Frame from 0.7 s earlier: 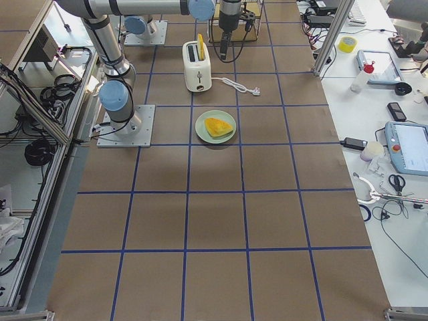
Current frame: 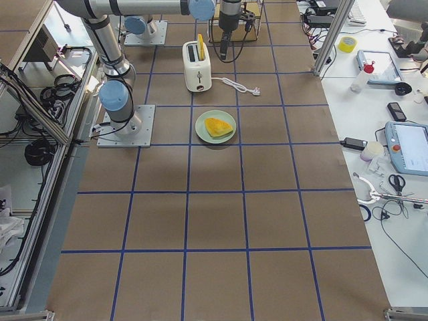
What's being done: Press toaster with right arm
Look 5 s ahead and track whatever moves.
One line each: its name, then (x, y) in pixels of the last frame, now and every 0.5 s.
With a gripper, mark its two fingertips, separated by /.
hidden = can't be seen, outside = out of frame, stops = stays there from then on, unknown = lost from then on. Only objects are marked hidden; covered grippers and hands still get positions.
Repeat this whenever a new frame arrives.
robot gripper: (223, 59)/(224, 59) (223, 60)/(224, 60) (223, 61)/(224, 61) (225, 63)/(226, 63) (225, 66)/(227, 66) (222, 72)/(223, 72) (219, 78)/(220, 78) (214, 81)/(215, 81) (205, 78)/(207, 78) (202, 77)/(203, 77) (201, 76)/(202, 76)

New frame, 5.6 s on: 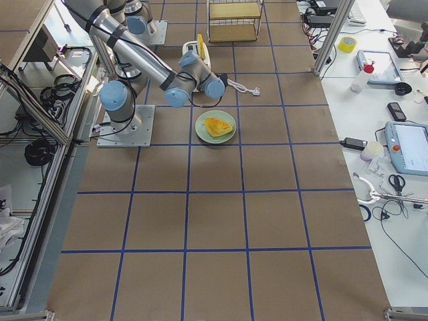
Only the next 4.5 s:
robot gripper: (199, 74)/(200, 74) (199, 76)/(200, 76) (199, 77)/(200, 77) (199, 80)/(200, 80) (201, 81)/(202, 81) (205, 82)/(207, 82) (210, 83)/(211, 83) (214, 77)/(216, 77) (219, 70)/(220, 70) (222, 65)/(223, 65)

